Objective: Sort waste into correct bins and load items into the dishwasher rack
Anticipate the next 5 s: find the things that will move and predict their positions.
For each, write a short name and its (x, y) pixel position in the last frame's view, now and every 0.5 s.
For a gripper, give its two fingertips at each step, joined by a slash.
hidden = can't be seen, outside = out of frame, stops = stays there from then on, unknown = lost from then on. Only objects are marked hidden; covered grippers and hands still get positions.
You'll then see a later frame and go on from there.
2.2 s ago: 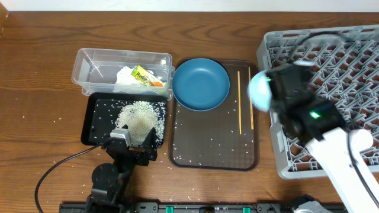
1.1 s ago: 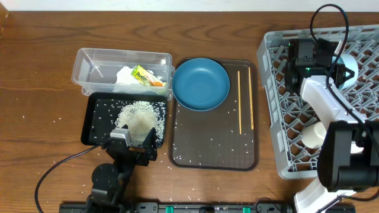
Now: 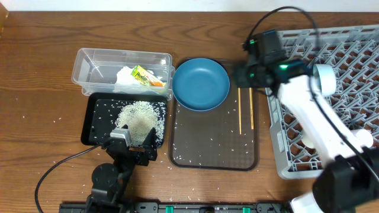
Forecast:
light blue bowl: (324, 80) (324, 80) (324, 80) (324, 80) (324, 80) hidden hidden (310, 83) stops
dark blue plate: (201, 84) (199, 86) (258, 54) (316, 56) (360, 64) (346, 66) (332, 68) (320, 74) stops
wooden chopstick: (239, 102) (239, 102) (239, 102) (239, 102) (239, 102) (239, 102) (239, 102) (239, 102) (240, 103) (253, 97) (269, 90)
right gripper: (233, 79)/(238, 67) (218, 92)/(221, 88) (267, 68)/(270, 64) (313, 63)/(317, 61) (347, 64)/(352, 63) (335, 65)/(340, 64) (323, 66)/(329, 65) (252, 91)/(264, 91) (236, 101)/(245, 101) (250, 97)/(257, 97) (267, 90)/(274, 90)

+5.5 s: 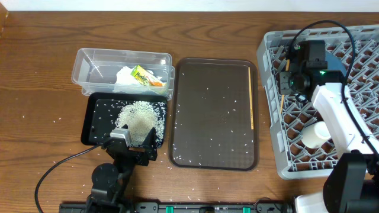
wooden chopstick: (250, 98) (250, 98) (249, 98) (252, 85) (264, 76) (276, 76) hidden hidden hidden hidden hidden
right gripper: (283, 83)/(290, 84) (254, 95)/(266, 94) (244, 101)/(252, 100) (250, 92)/(255, 91) (266, 84)/(273, 84) (276, 84)/(291, 82) (249, 104)/(280, 87) (248, 142)/(285, 117) (265, 119)/(306, 109) (269, 128)/(309, 119) (266, 128)/(304, 118)

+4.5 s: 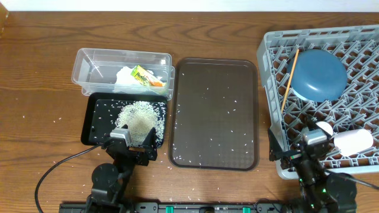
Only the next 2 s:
right gripper: (269, 128)/(309, 119) (266, 128)/(304, 118) (263, 127)/(299, 118) stops

